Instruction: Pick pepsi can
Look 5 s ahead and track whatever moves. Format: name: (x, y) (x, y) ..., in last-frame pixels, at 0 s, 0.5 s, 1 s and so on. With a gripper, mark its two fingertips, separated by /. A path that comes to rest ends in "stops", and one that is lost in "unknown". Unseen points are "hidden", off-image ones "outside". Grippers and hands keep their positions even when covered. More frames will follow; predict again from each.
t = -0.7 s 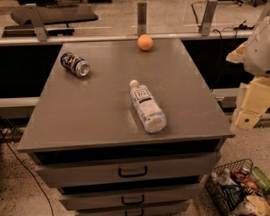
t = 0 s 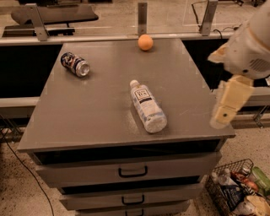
robot gripper with yellow fingers: (216, 126)/(214, 114) (170, 106)/(168, 96) (154, 99)/(152, 89) (131, 92)/(131, 83) (107, 83)/(108, 75) (83, 73)/(86, 66) (68, 69)/(72, 61) (61, 69)/(67, 60) (59, 71)/(69, 62) (60, 75)/(75, 63) (64, 72)/(77, 61)

